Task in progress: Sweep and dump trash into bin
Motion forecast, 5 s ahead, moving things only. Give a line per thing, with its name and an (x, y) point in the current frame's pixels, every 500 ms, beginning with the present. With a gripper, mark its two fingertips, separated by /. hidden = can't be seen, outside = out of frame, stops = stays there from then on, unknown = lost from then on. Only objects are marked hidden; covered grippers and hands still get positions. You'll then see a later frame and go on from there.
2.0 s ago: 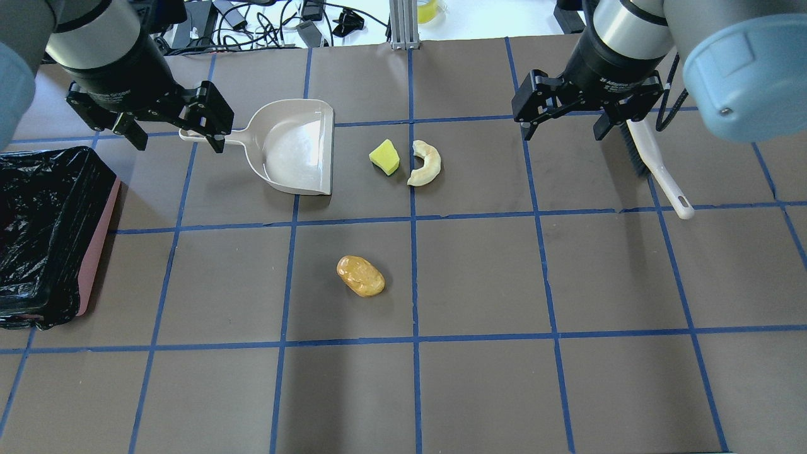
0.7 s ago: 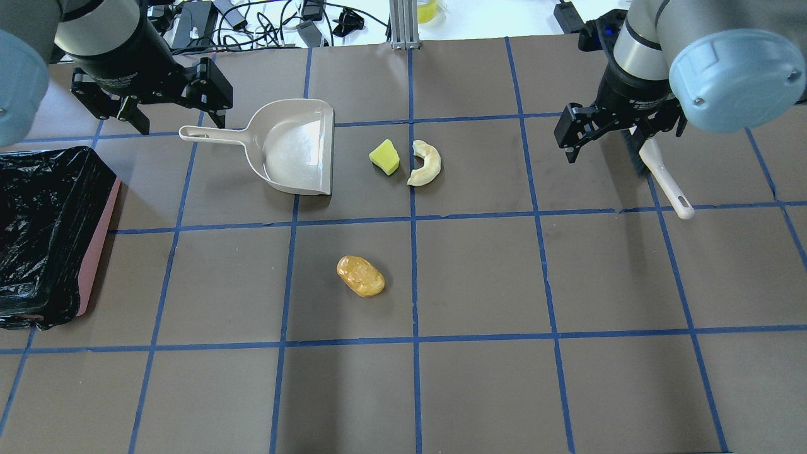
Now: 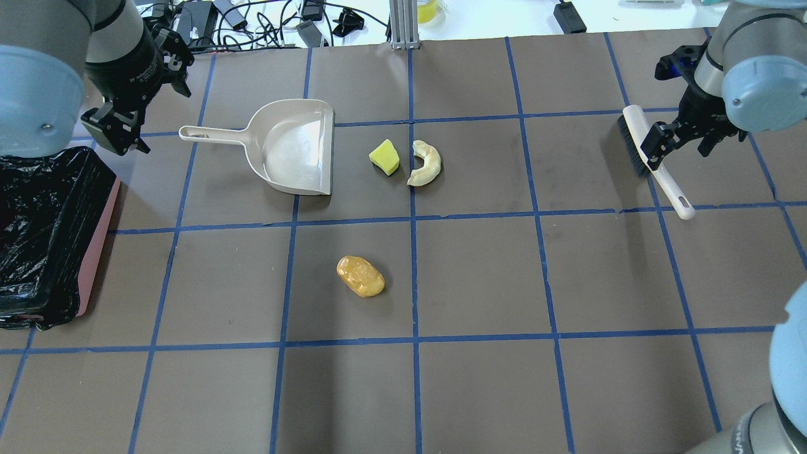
beige dustpan: (277, 145) (277, 145) (277, 145) (277, 145) (277, 145) (277, 145) (277, 146) (274, 148) (287, 145) (296, 147) (298, 147)
white hand brush with black bristles: (653, 156) (653, 156) (653, 156) (649, 158) (656, 144) (616, 140) (539, 152) (478, 166) (449, 171) (426, 171) (376, 163)
yellow sponge piece: (385, 156) (385, 156) (385, 156) (385, 156) (385, 156) (385, 156) (385, 156) (385, 156) (385, 156) (385, 156) (346, 147)
robot's left gripper: (147, 147)/(184, 97) (181, 134)/(199, 86) (185, 132)/(194, 91) (201, 145)/(207, 108) (203, 151)/(208, 116) (205, 156)/(211, 121) (208, 164)/(214, 131) (210, 155)/(213, 140) (221, 141)/(224, 128) (232, 143)/(235, 129) (235, 143)/(238, 130)
robot's right gripper: (652, 167)/(700, 154) (649, 193)/(694, 183) (654, 207)/(693, 199) (664, 207)/(683, 204) (672, 197)/(686, 194) (625, 191)/(640, 189) (527, 207)/(542, 208) (466, 217)/(480, 220) (441, 221)/(454, 225) (416, 219)/(429, 223) (361, 209)/(374, 213)

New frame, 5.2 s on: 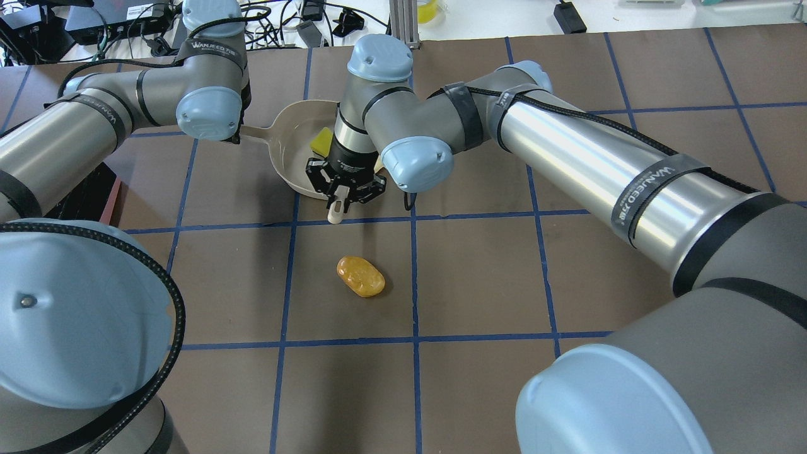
beige dustpan: (298, 146) (298, 145) (299, 144) (299, 144) (300, 146) (301, 145) (287, 157) (272, 196) (263, 241) (266, 264) (269, 265)
white hand brush with black bristles: (352, 159) (366, 148) (373, 151) (369, 159) (343, 156) (380, 173) (397, 245) (386, 310) (372, 352) (344, 352) (328, 322)
yellow sponge piece: (324, 143) (324, 142) (325, 141) (324, 140) (317, 134) (319, 132) (306, 146) (295, 184) (288, 226) hidden hidden
pale curved peel piece: hidden hidden hidden hidden hidden (332, 150) (318, 164) (302, 203) (291, 245) hidden hidden
orange-brown potato-like lump: (361, 276) (361, 276) (361, 276) (361, 276) (361, 276) (361, 276) (361, 276) hidden hidden (351, 263) (324, 230)
robot's left gripper: (235, 143)/(238, 130) (235, 142)/(238, 129) (235, 141)/(238, 128) (236, 141)/(239, 128) (238, 143)/(240, 129) (238, 143)/(241, 129) (226, 150)/(230, 137) (206, 182)/(212, 169) (196, 235)/(202, 220) (200, 262)/(205, 246) (203, 262)/(208, 246)
robot's right gripper: (331, 206)/(344, 209) (330, 196)/(343, 199) (378, 196)/(391, 198) (354, 210)/(367, 214) (310, 200)/(322, 206) (359, 219)/(372, 224) (371, 282)/(383, 291) (326, 349)/(337, 361) (314, 388)/(323, 401) (306, 398)/(318, 408) (312, 381)/(328, 381)

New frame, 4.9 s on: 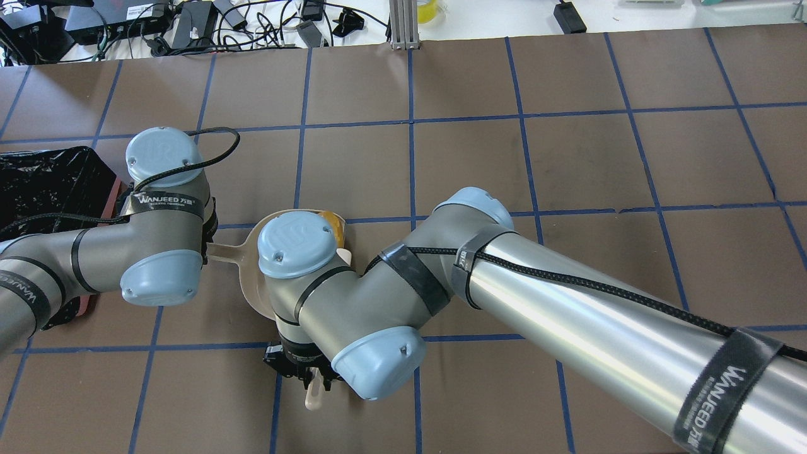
beige dustpan: (269, 265) (269, 265) (268, 255) (262, 229) (226, 191) (136, 163) (43, 171) (0, 176) (0, 172) (0, 155) (0, 138)
white hand brush with black bristles: (327, 325) (332, 306) (349, 297) (410, 251) (508, 180) (593, 135) (635, 135) (653, 145) (652, 157) stops
yellow sponge piece: hidden (267, 276) (266, 266) (258, 241) (218, 205) (130, 178) (41, 182) hidden hidden hidden (0, 180)
pale curved peel piece: hidden hidden hidden (282, 235) (244, 199) (158, 171) (61, 178) (9, 183) (11, 187) (38, 190) (65, 193)
orange-brown potato-like lump: (324, 230) hidden hidden (295, 191) (261, 151) (175, 121) (78, 129) (21, 136) (14, 158) (29, 201) (45, 244)
robot's left gripper: (203, 263)/(208, 247) (203, 262)/(208, 246) (201, 249)/(205, 233) (196, 232)/(200, 216) (146, 181)/(151, 164) (29, 160)/(36, 142) outside outside outside outside outside
robot's right gripper: (310, 386)/(326, 388) (325, 365)/(340, 361) (338, 360)/(354, 358) (383, 313)/(398, 316) (499, 232)/(514, 235) (603, 183)/(618, 183) (660, 182)/(675, 180) (663, 188)/(677, 187) (653, 188)/(690, 184) (667, 160)/(722, 153) (706, 136)/(775, 127)

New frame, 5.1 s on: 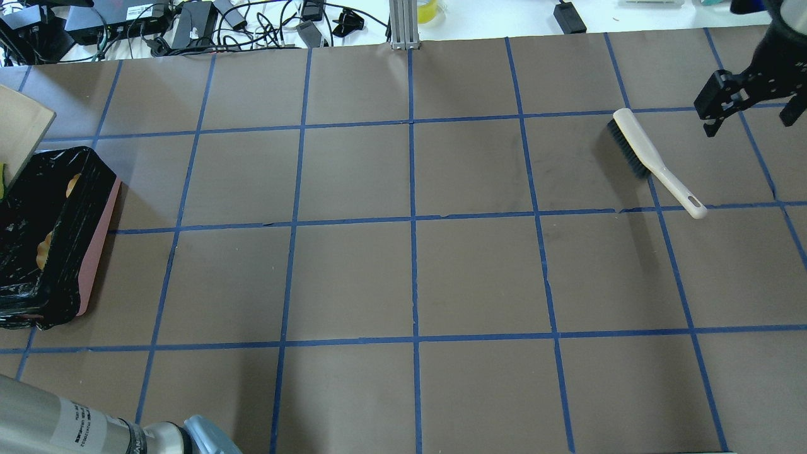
beige dustpan: (0, 136) (0, 104) (0, 87) (30, 77) (110, 75) (183, 93) (226, 127) (260, 153) (267, 152) stops
yellow sponge piece: (0, 180) (32, 187) (45, 190) stops
robot's left gripper: outside outside outside outside (14, 37)/(20, 17) (133, 92)/(136, 75) (175, 139)/(180, 123) (186, 143)/(192, 129) (198, 148)/(203, 135) (206, 146)/(210, 133) (209, 151)/(212, 138)
robot's right gripper: (710, 132)/(781, 122) (682, 104)/(765, 100) (613, 60)/(690, 72) (604, 50)/(679, 61) (601, 59)/(675, 69) stops

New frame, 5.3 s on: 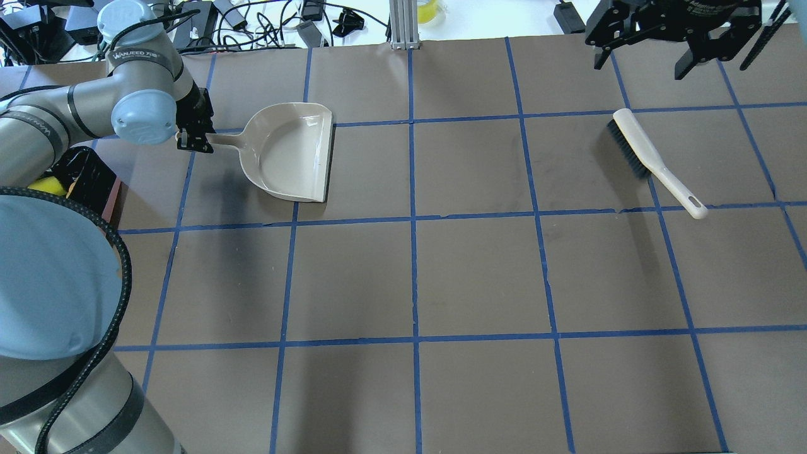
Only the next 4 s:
robot's left gripper: (209, 152)/(212, 139) (210, 156)/(214, 141) (216, 152)/(221, 134) (202, 111)/(216, 91) (189, 69)/(219, 56) (169, 100)/(227, 91) (172, 133)/(232, 125) (157, 131)/(221, 124) (165, 138)/(231, 128)

